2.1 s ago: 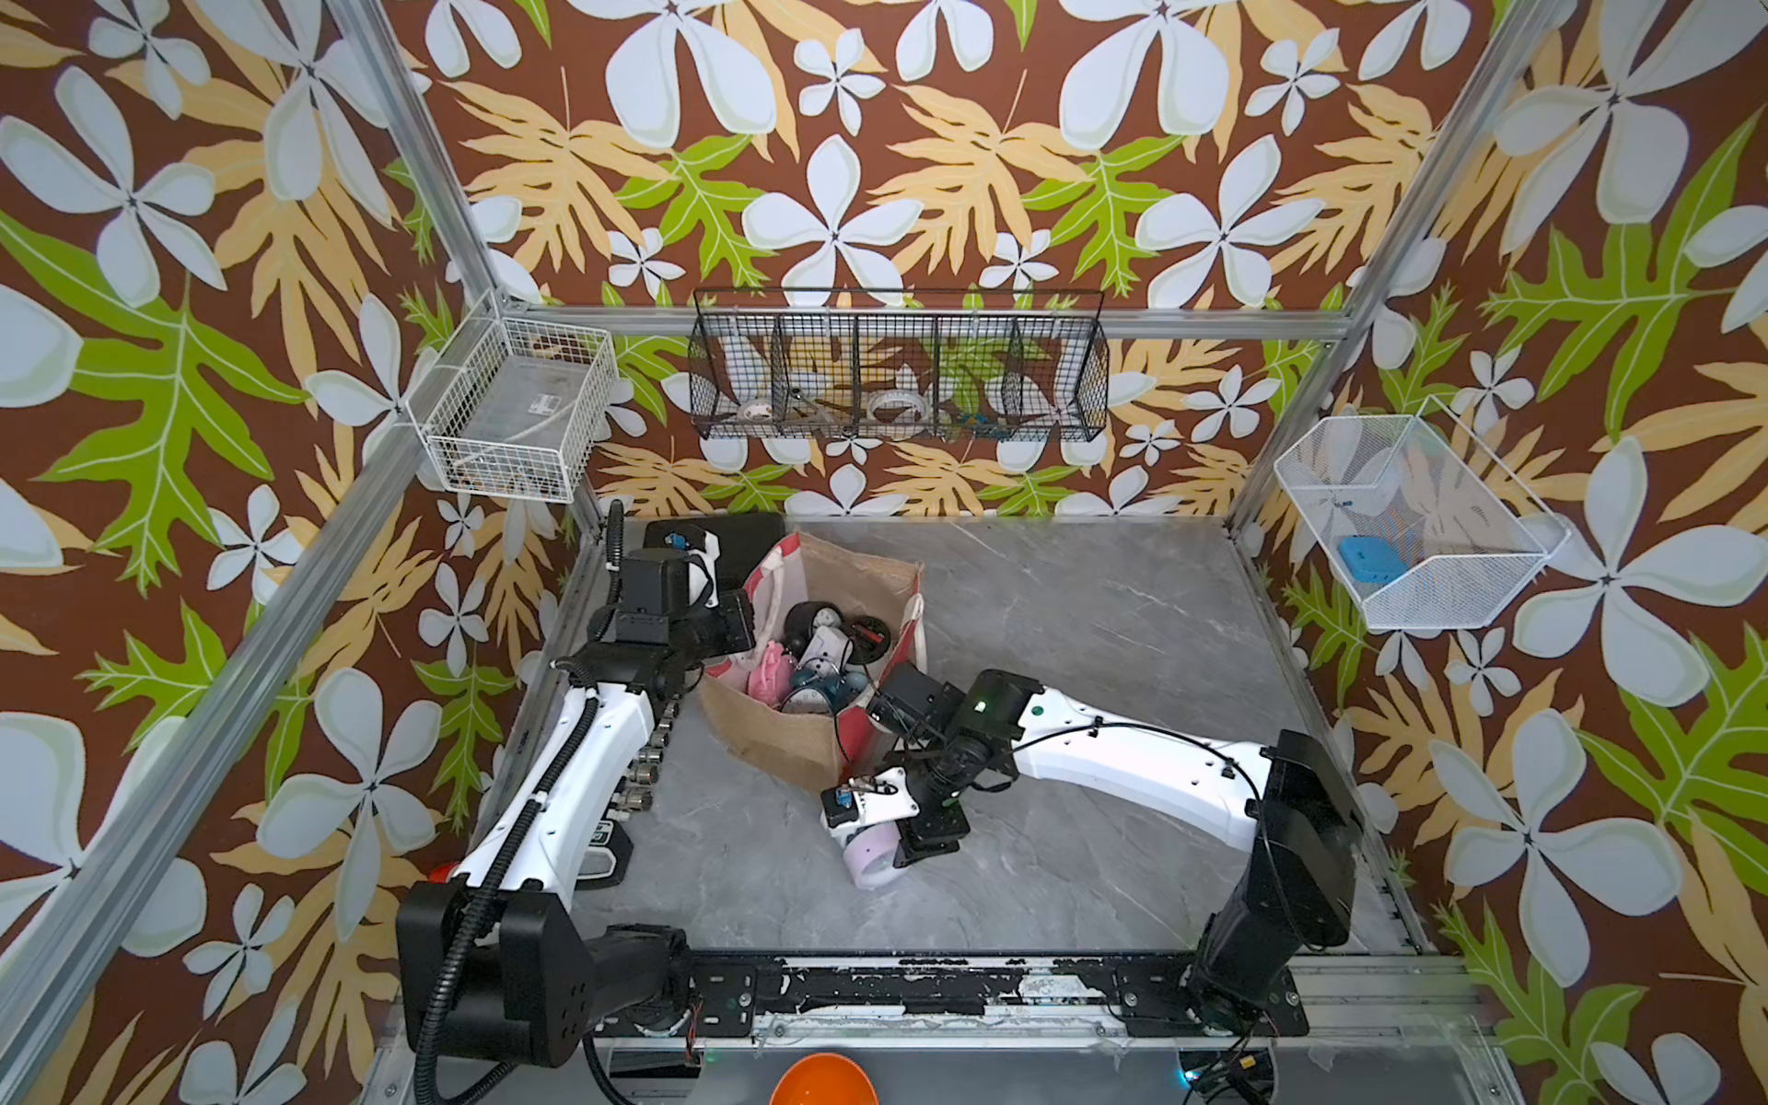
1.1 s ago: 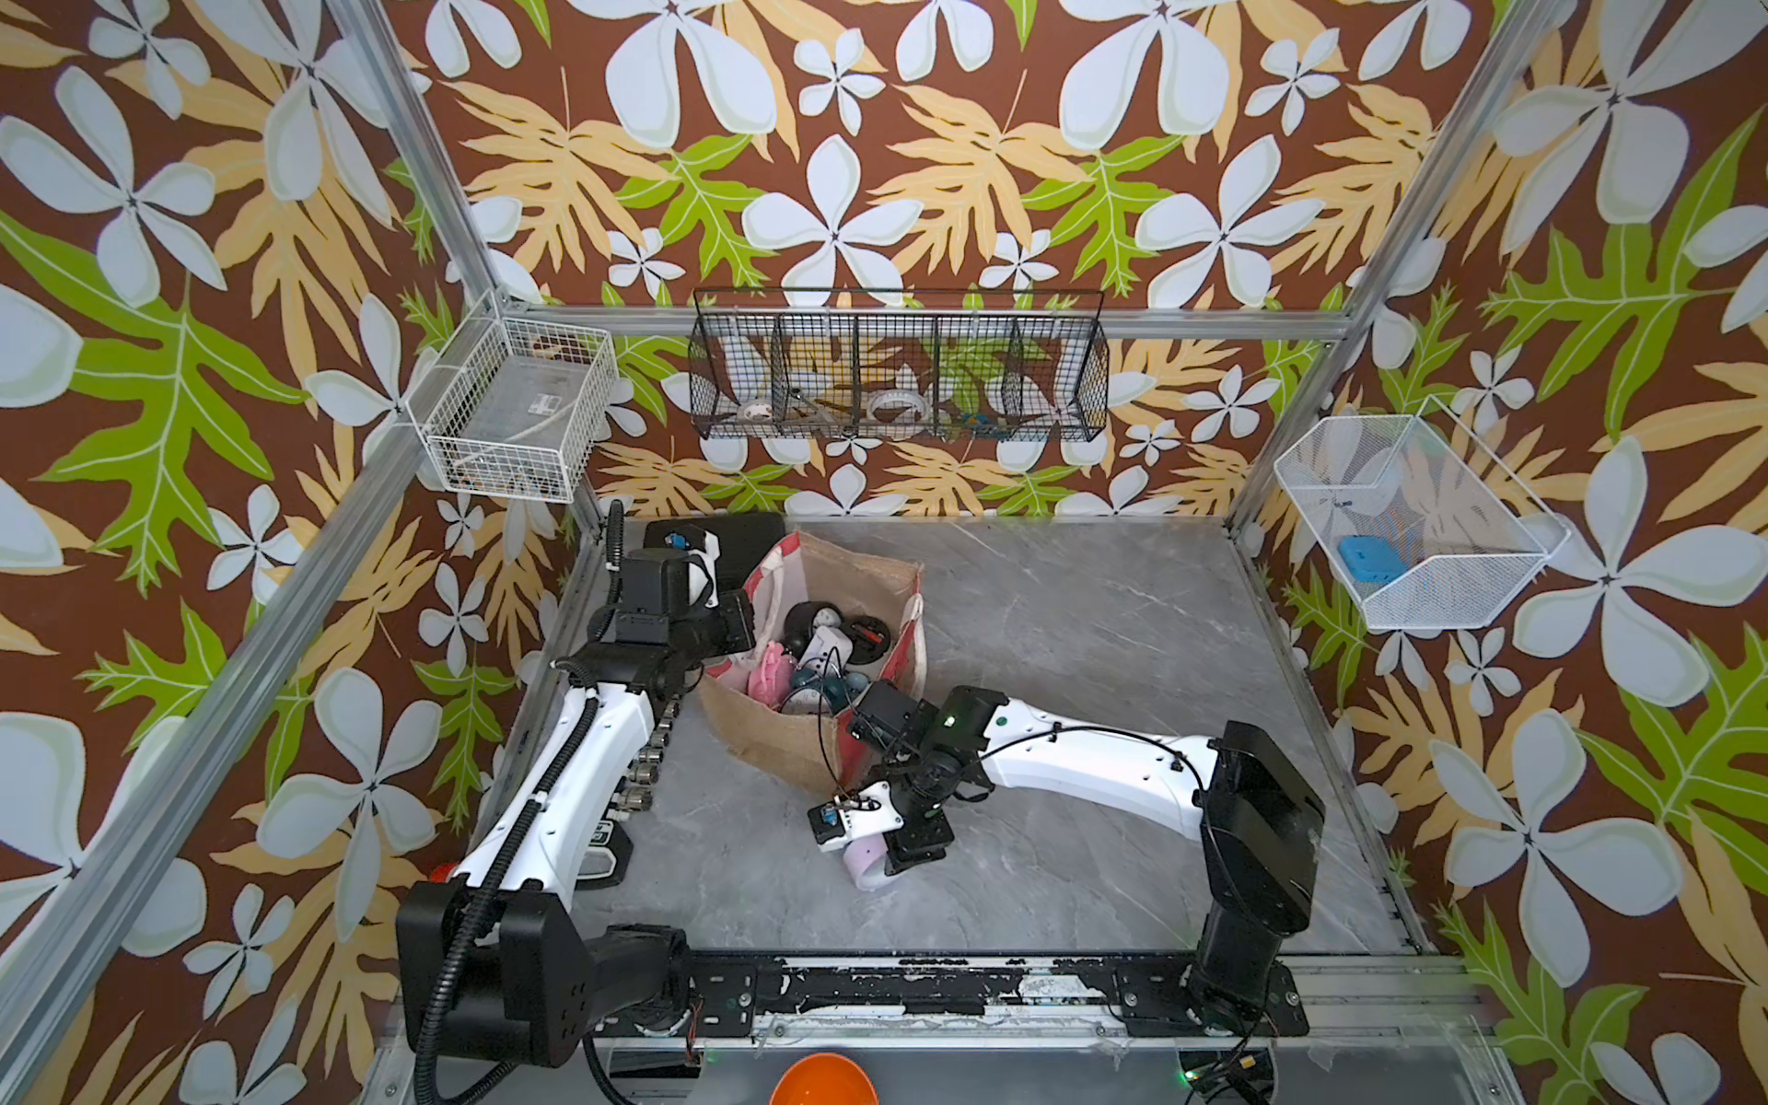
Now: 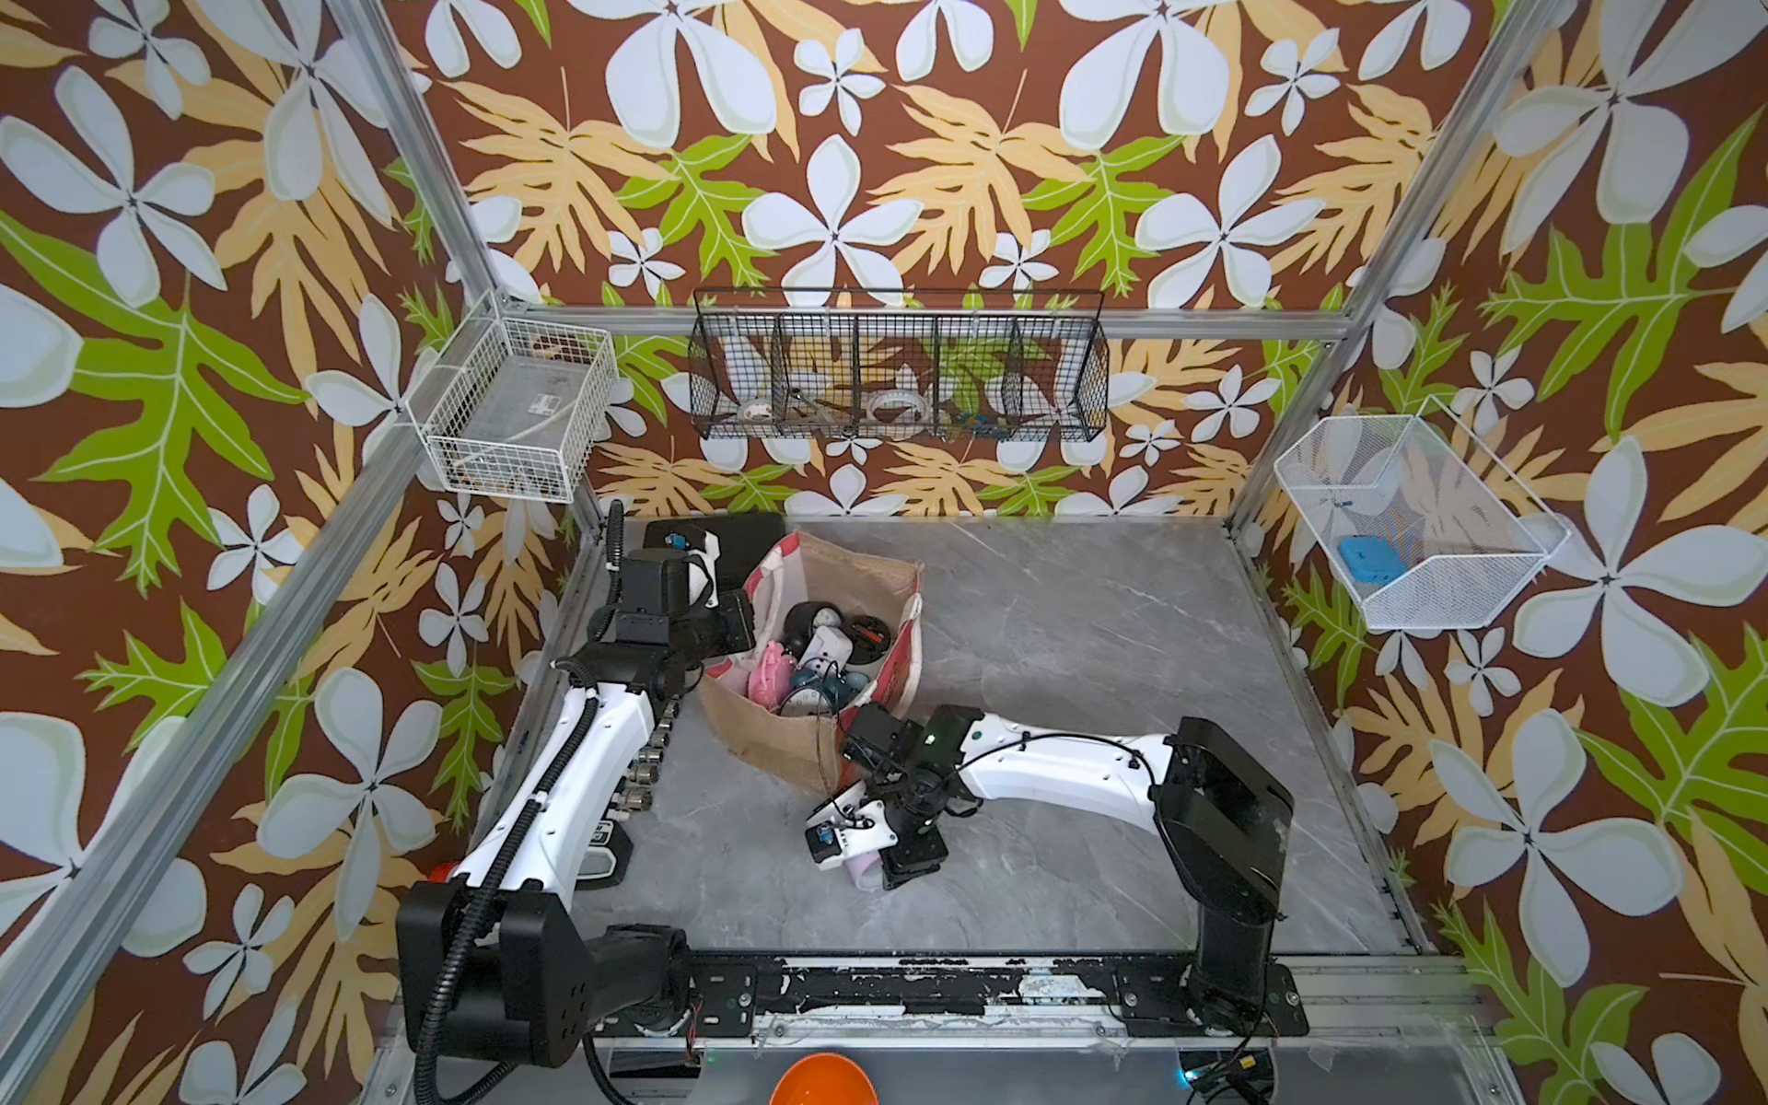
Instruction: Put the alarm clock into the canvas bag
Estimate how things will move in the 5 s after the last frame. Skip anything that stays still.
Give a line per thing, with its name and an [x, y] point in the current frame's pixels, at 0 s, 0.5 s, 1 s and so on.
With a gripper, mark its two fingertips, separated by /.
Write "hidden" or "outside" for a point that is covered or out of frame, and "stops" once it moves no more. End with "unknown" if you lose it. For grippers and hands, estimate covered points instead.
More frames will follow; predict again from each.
lilac round alarm clock: [873, 859] [876, 853] [884, 835] [882, 759] [862, 649] [842, 620] [826, 624] hidden hidden hidden [826, 623]
robot's right gripper: [890, 887]/[874, 845] [886, 874]/[877, 848] [898, 854]/[890, 829] [886, 785]/[884, 758] [868, 660]/[881, 641] [809, 595]/[826, 581] [813, 617]/[828, 605] [804, 626]/[819, 615] [800, 630]/[828, 610] [802, 601]/[835, 578] [806, 614]/[830, 581]

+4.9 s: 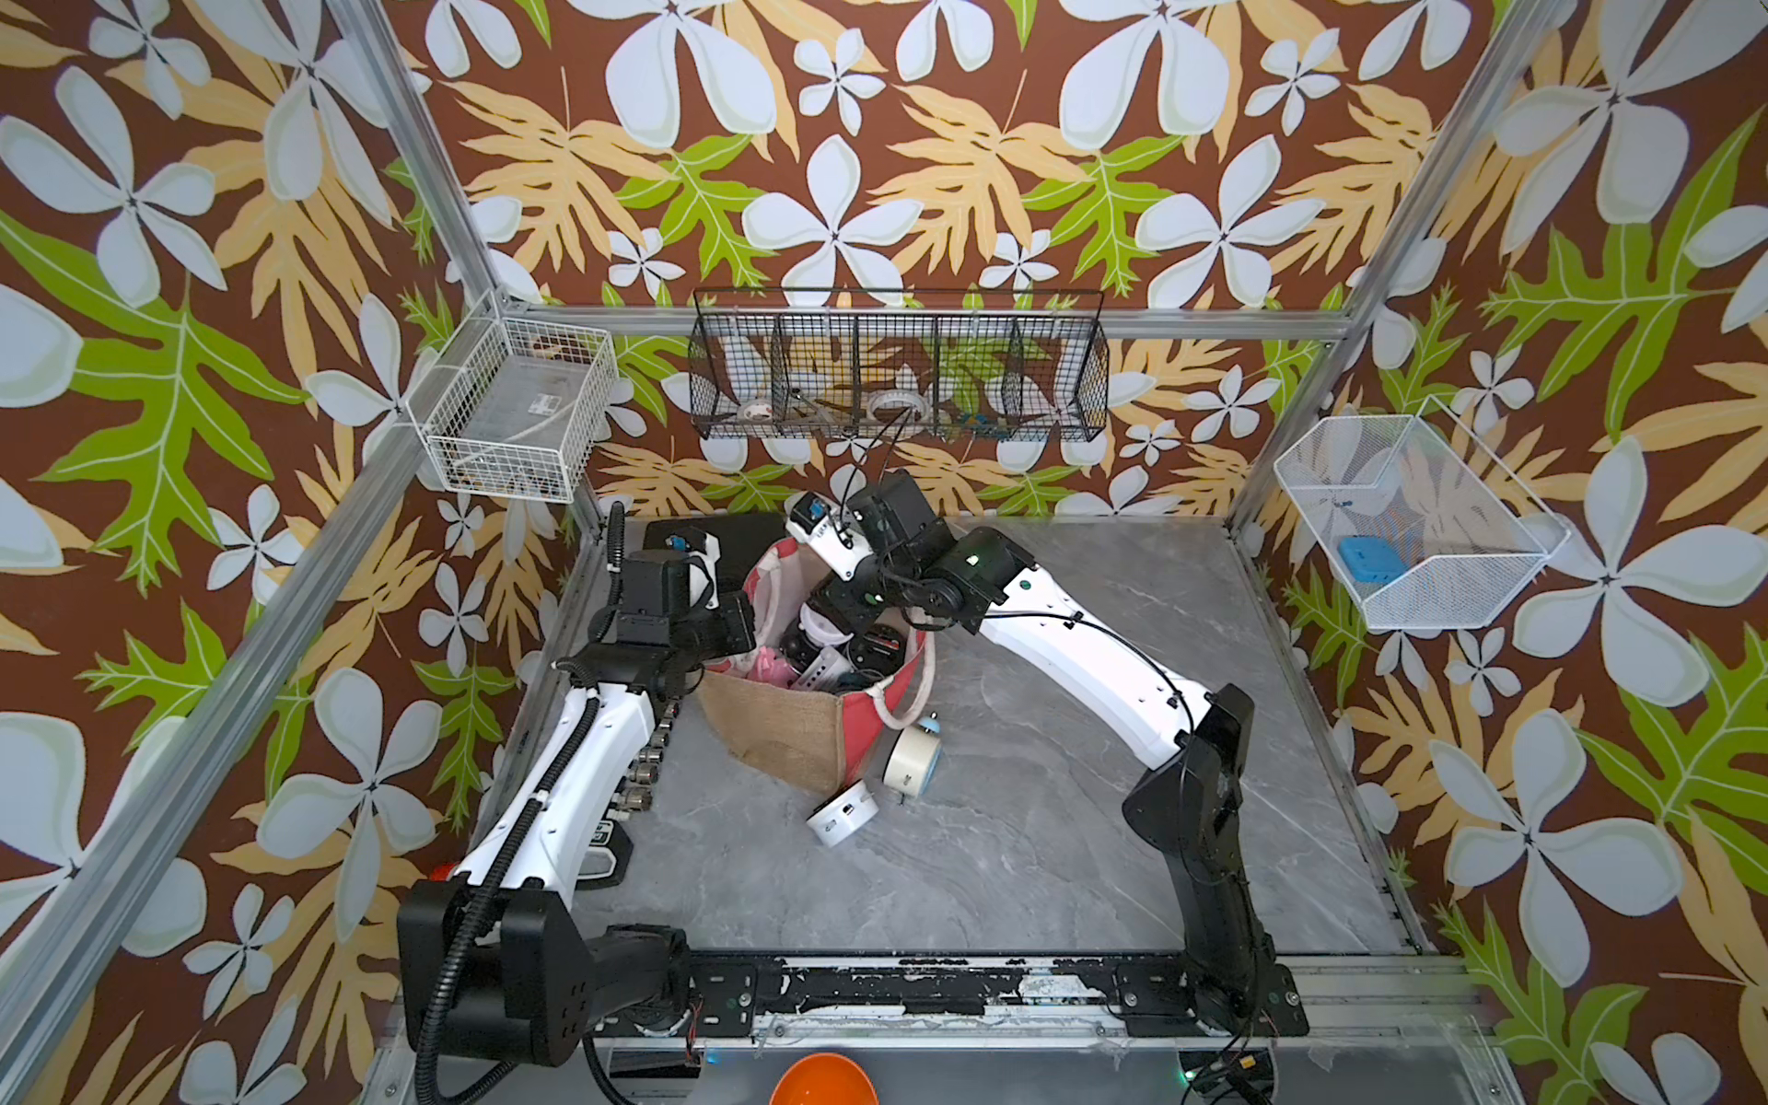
white rectangular alarm clock: [843, 812] [843, 812] [843, 812] hidden hidden [821, 677] stops
robot's right gripper: [808, 604]/[835, 573] [804, 720]/[797, 672] [821, 801]/[794, 749] [824, 805]/[794, 744] [846, 865]/[813, 804] [878, 900]/[842, 823] [882, 913]/[846, 841] [884, 915]/[848, 844] [880, 913]/[849, 850] [877, 910]/[849, 852] [868, 880]/[843, 813]

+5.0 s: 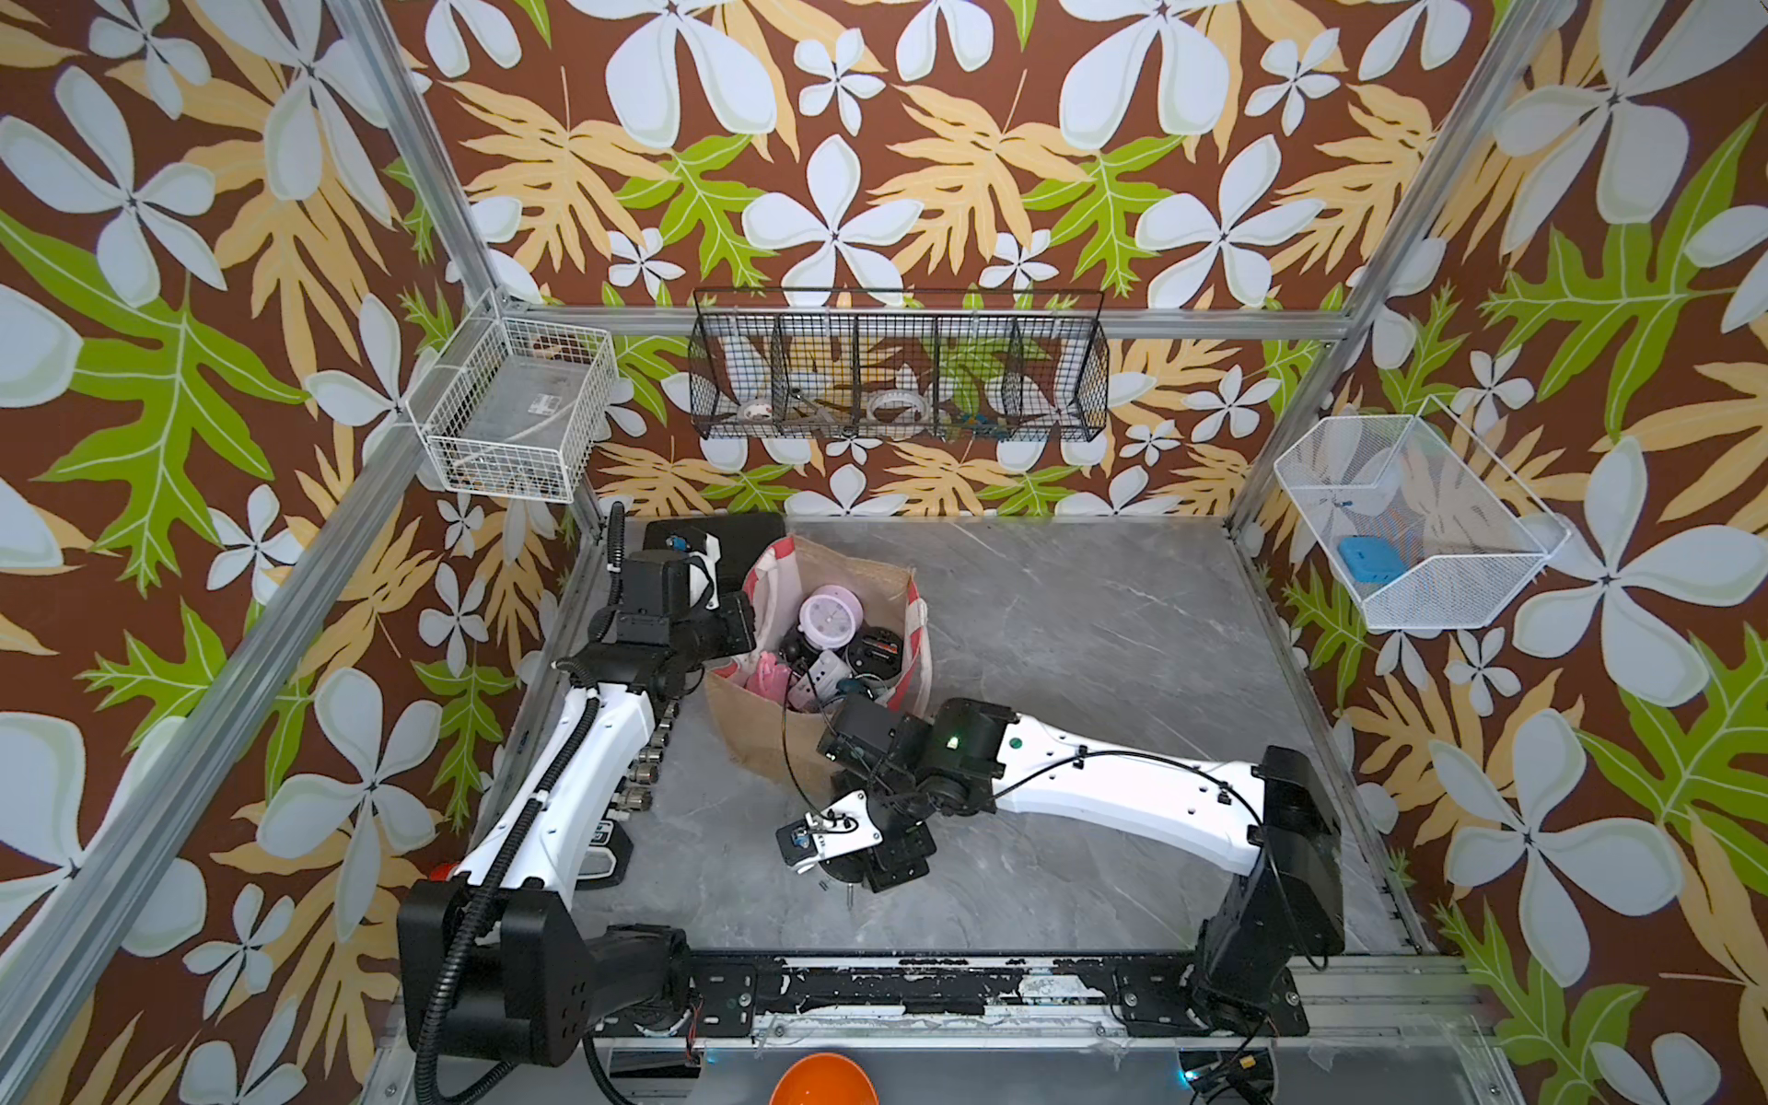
black round alarm clock: [856, 854] [845, 788] [834, 723] [823, 657] [835, 661] [847, 658] [858, 646] stops
robot's right gripper: [868, 881]/[843, 813] [840, 817]/[829, 743] [796, 681]/[820, 621] [811, 661]/[848, 617] [839, 659]/[878, 621] [828, 656]/[878, 609] [824, 620]/[880, 571] [887, 624]/[954, 584] [928, 711]/[998, 696] [879, 739]/[947, 733] [880, 748]/[943, 747]

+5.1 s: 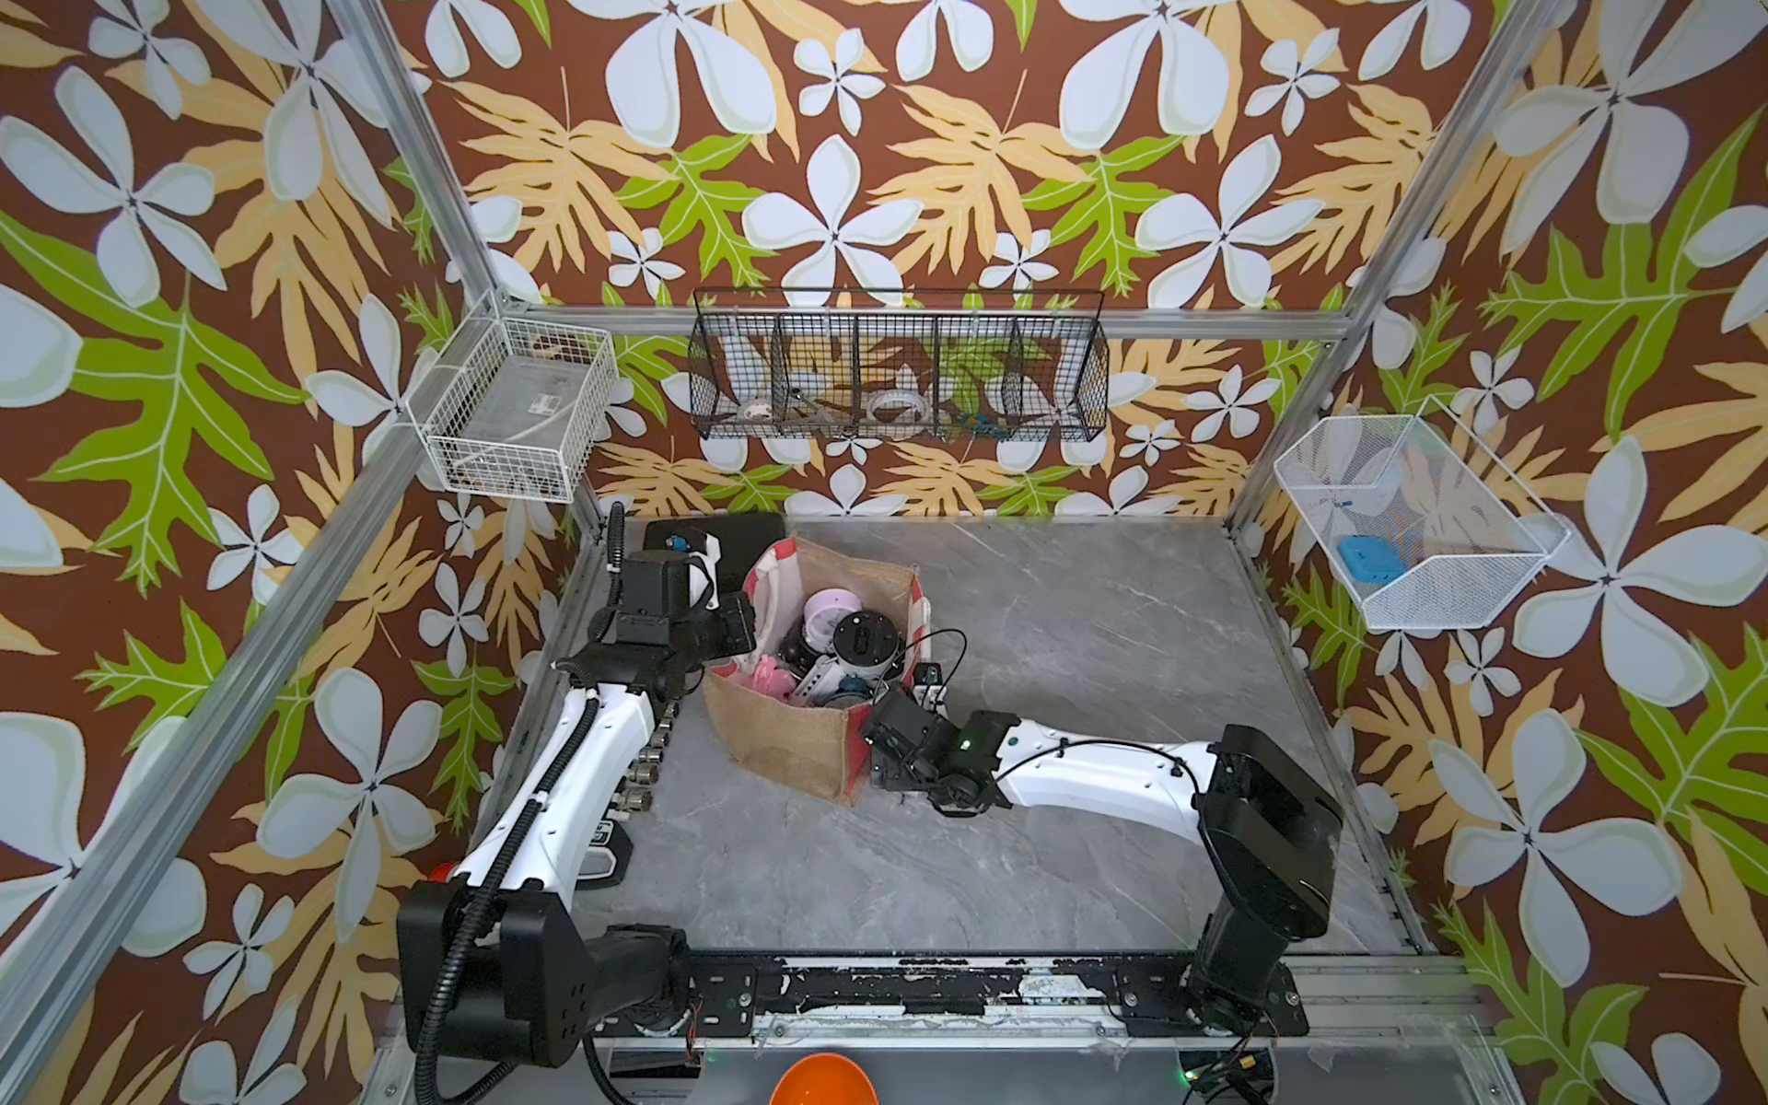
cream and blue alarm clock: hidden hidden hidden hidden hidden hidden [809, 626] [793, 662] stops
robot's right gripper: [882, 753]/[942, 753] [895, 759]/[943, 759] [910, 753]/[945, 753] [943, 731]/[977, 733] [971, 645]/[1006, 646] [896, 585]/[931, 577] [790, 637]/[818, 624] [789, 661]/[816, 649] [790, 671]/[824, 648] [779, 640]/[832, 607] [898, 604]/[954, 586]

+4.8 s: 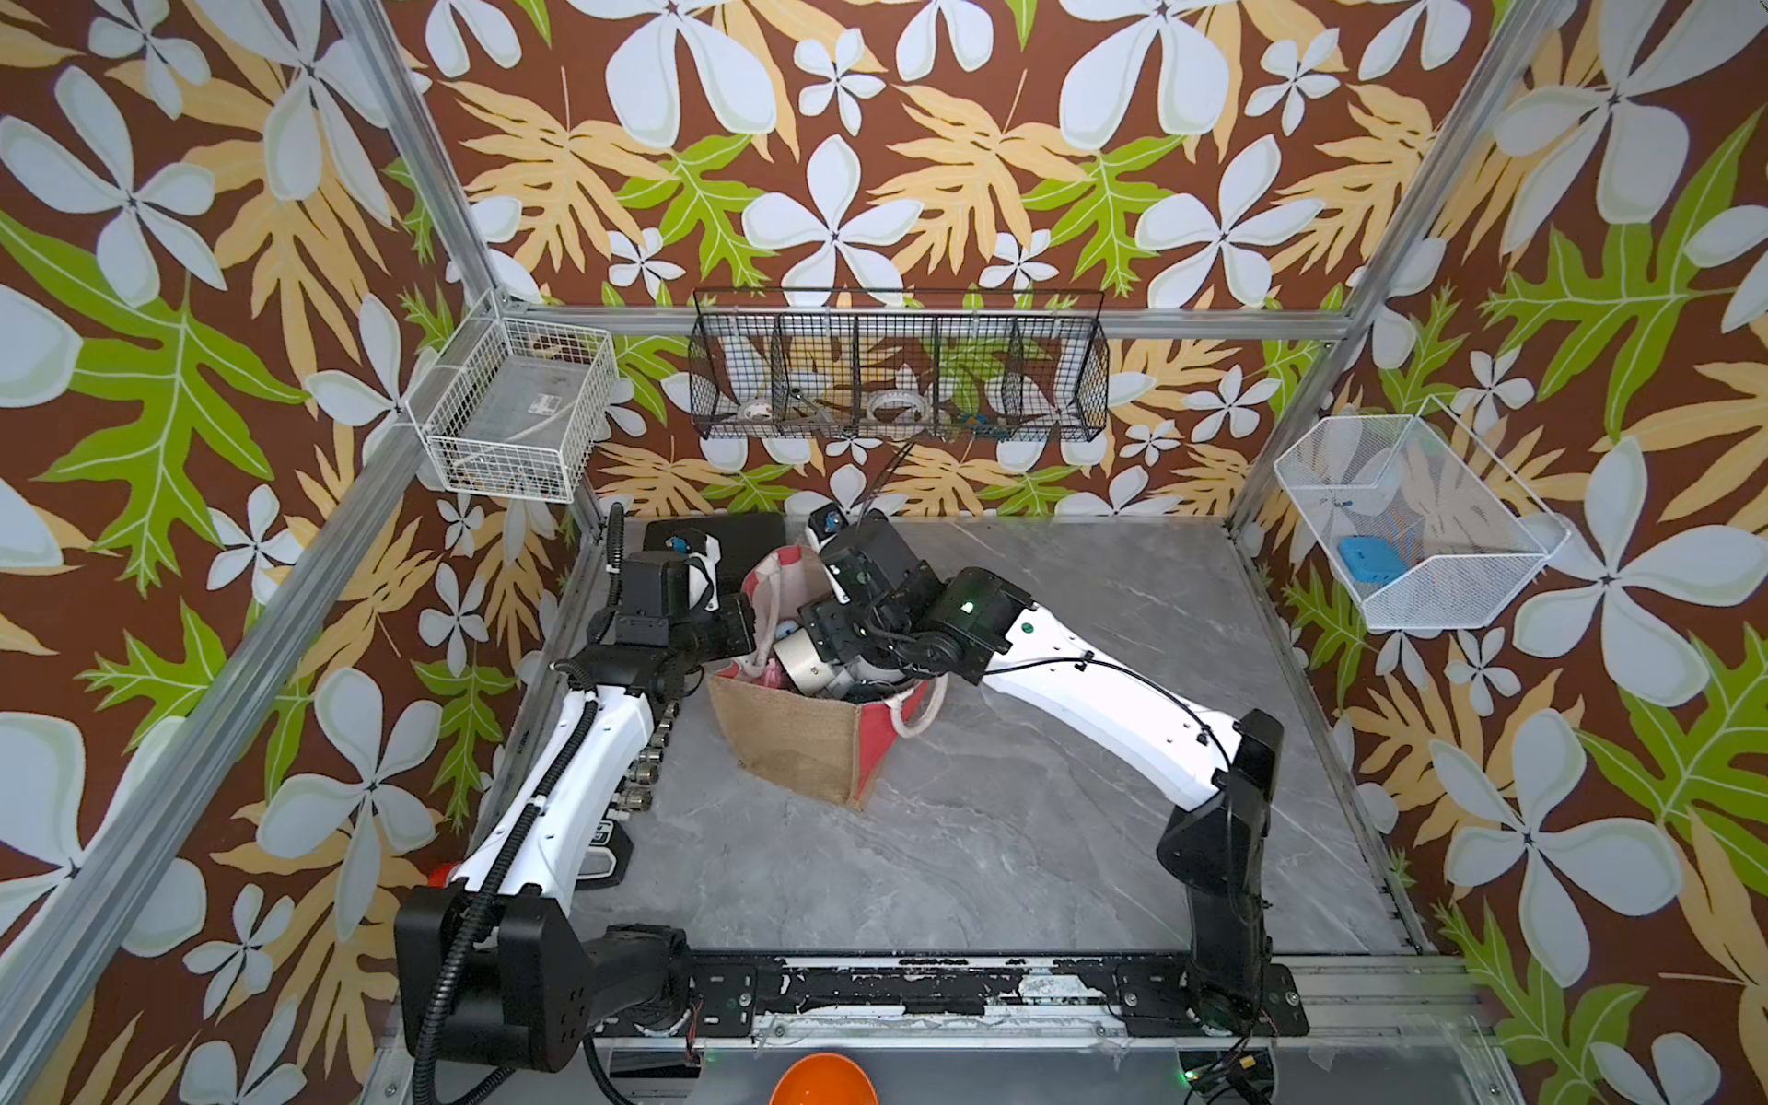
tan canvas bag with red trim: [823, 677] [823, 677] [829, 677] [912, 668] [942, 667] [960, 668] [978, 669] stops
lilac round alarm clock: hidden [840, 624] [840, 624] [897, 617] [920, 618] [934, 620] [947, 622] stops
black round alarm clock: [881, 646] [884, 644] [881, 644] [946, 639] [970, 637] [984, 636] [997, 635] stops
cream and blue alarm clock: [804, 660] [804, 660] [807, 663] [873, 658] [899, 658] [915, 659] [931, 660] stops
robot's left gripper: [751, 613]/[751, 613] [751, 613]/[751, 613] [763, 613]/[763, 613] [835, 613]/[835, 613] [884, 616]/[884, 616] [886, 628]/[886, 628] [901, 621]/[901, 621] [886, 605]/[909, 601] [774, 600]/[843, 589] [675, 688]/[743, 672] [652, 685]/[721, 671]
robot's right gripper: [811, 615]/[867, 584] [914, 644]/[963, 637] [916, 621]/[919, 621] [1010, 570]/[1013, 570] [1024, 566]/[1033, 566] [1041, 616]/[1077, 616] [1044, 615]/[1046, 615] [1033, 591]/[1064, 590] [1131, 599]/[1210, 608] [1151, 689]/[1225, 700] [1151, 686]/[1225, 701]

